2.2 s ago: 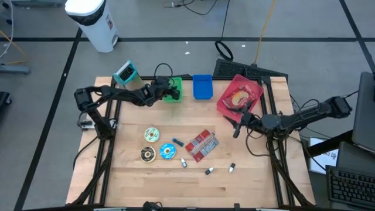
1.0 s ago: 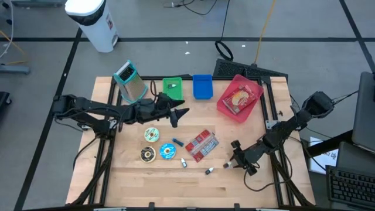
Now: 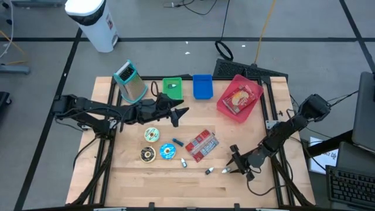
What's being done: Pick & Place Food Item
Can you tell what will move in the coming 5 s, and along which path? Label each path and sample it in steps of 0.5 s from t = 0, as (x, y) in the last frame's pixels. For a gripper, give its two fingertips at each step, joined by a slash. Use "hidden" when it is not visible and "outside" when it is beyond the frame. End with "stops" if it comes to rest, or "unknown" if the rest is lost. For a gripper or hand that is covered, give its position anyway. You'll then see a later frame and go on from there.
small white bulb with black base: (226, 170) (226, 171) (221, 160) (214, 140) (208, 129) (206, 127) (207, 127) (207, 127) (208, 125) (197, 110) (185, 96)
robot's left gripper: (184, 101)/(189, 108) (184, 101)/(189, 109) (184, 102)/(189, 108) (195, 113)/(199, 120) (206, 123)/(208, 129) (211, 124)/(213, 131) (210, 124)/(213, 131) (210, 124)/(213, 131) (211, 127)/(212, 129) (205, 110)/(206, 111) (177, 92)/(179, 93)
robot's right gripper: (229, 173)/(226, 167) (229, 174)/(226, 169) (223, 164)/(222, 162) (213, 138)/(213, 135) (209, 128)/(210, 126) (209, 127)/(209, 125) (208, 127)/(208, 125) (208, 128)/(208, 126) (208, 129)/(208, 126) (213, 124)/(216, 117) (221, 120)/(223, 114)

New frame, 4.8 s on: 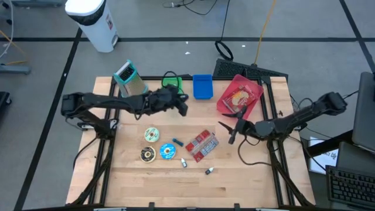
small white bulb with black base: (185, 96) hidden hidden hidden hidden hidden (170, 97) (170, 97) hidden hidden hidden
small white bulb with black base: (209, 171) (209, 171) (209, 171) (209, 171) (209, 171) (209, 171) (209, 171) (210, 158) (213, 129) (213, 115) (209, 115)
robot's left gripper: (187, 95)/(188, 97) (171, 90)/(173, 91) (171, 94)/(173, 95) (169, 91)/(174, 93) (176, 83)/(183, 88) (187, 108)/(192, 118) (189, 117)/(192, 127) (189, 114)/(193, 124) (204, 110)/(207, 118) (205, 104)/(207, 111) (204, 108)/(207, 114)
robot's right gripper: (219, 121)/(221, 114) (221, 118)/(224, 112) (221, 117)/(224, 111) (221, 119)/(224, 113) (219, 146)/(218, 139) (210, 175)/(208, 168) (210, 174)/(208, 169) (207, 165)/(206, 163) (213, 125)/(213, 123) (215, 110)/(216, 108) (208, 114)/(209, 112)

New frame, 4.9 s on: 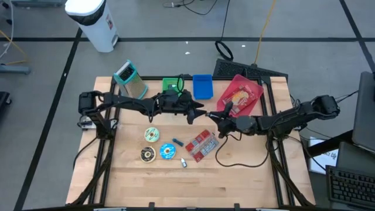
small white bulb with black base: (209, 115) (209, 115) (208, 115) (207, 113) (193, 96) (178, 85) (172, 87) (173, 88) hidden hidden (176, 96)
robot's left gripper: (204, 107)/(206, 112) (208, 113)/(210, 119) (208, 113)/(210, 118) (209, 115)/(210, 117) (193, 92)/(194, 94) (176, 80)/(178, 81) (171, 86)/(173, 87) (172, 88)/(174, 89) (170, 87)/(174, 89) (175, 84)/(179, 87) (176, 85)/(180, 90)
robot's right gripper: (209, 115)/(209, 112) (207, 115)/(207, 113) (205, 117)/(206, 114) (205, 117)/(206, 113) (214, 113)/(216, 107) (223, 109)/(226, 104) (223, 107)/(226, 101) (222, 109)/(224, 104) (222, 109)/(224, 104) (214, 124)/(215, 117) (198, 150)/(195, 143)

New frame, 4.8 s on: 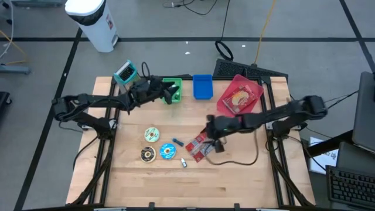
red and grey snack packet: (202, 145) (202, 146) (202, 147) (202, 147) (204, 148) (207, 149) (207, 149) (204, 150) (208, 151) (213, 160) (217, 161)
robot's left gripper: (175, 83)/(179, 87) (176, 87)/(180, 92) (176, 88)/(180, 92) (175, 89)/(180, 94) (183, 98)/(184, 105) (187, 105)/(187, 113) (186, 101)/(187, 109) (185, 105)/(187, 112) (185, 104)/(187, 112) (188, 112)/(186, 121) (196, 137)/(191, 148)
robot's right gripper: (202, 142)/(200, 134) (194, 153)/(191, 147) (194, 151)/(193, 149) (191, 145)/(191, 145) (204, 142)/(204, 142) (203, 141)/(203, 141) (205, 151)/(206, 142) (208, 149)/(209, 147) (203, 147)/(203, 147) (214, 158)/(214, 158) (222, 159)/(222, 159)

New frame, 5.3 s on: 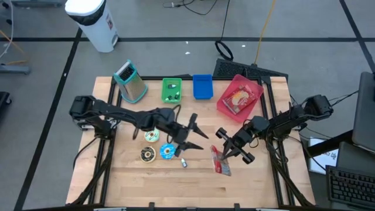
red and grey snack packet: (220, 161) (220, 161) (217, 159) (214, 158) (205, 144) (201, 124) stops
robot's left gripper: (208, 138)/(203, 149) (212, 146)/(206, 155) (213, 145)/(208, 155) (211, 145)/(211, 146) (204, 129)/(204, 129) (198, 118)/(198, 118) (196, 118)/(196, 118) (198, 118)/(198, 118) stops
robot's right gripper: (223, 159)/(223, 159) (221, 158)/(221, 158) (219, 156)/(219, 156) (217, 155)/(217, 155) (206, 142)/(206, 142) (205, 121)/(205, 121) (208, 121)/(210, 114) (200, 124)/(203, 115) (201, 128)/(203, 121) (203, 124)/(204, 121) (205, 123)/(205, 123)

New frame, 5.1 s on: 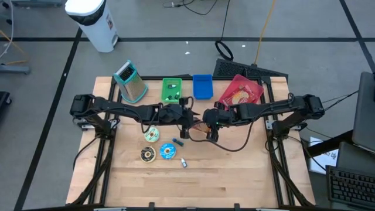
red and grey snack packet: (202, 127) (211, 115) (220, 111) (229, 107) (236, 103) (237, 102) stops
robot's left gripper: (199, 115)/(200, 120) (188, 113)/(186, 125) (171, 100)/(172, 111) (171, 102)/(172, 112) (171, 102)/(172, 112) (171, 102)/(172, 112) (170, 121)/(169, 131) (172, 129)/(172, 138) (177, 125)/(177, 135) stops
robot's right gripper: (205, 123)/(205, 123) (215, 113)/(215, 113) (245, 93)/(245, 93) (240, 98)/(240, 98) (246, 94)/(246, 94) (247, 85)/(252, 81) (217, 104)/(219, 97) (201, 137)/(201, 130) (181, 146)/(181, 139) (181, 147)/(182, 141) (181, 142)/(182, 140)

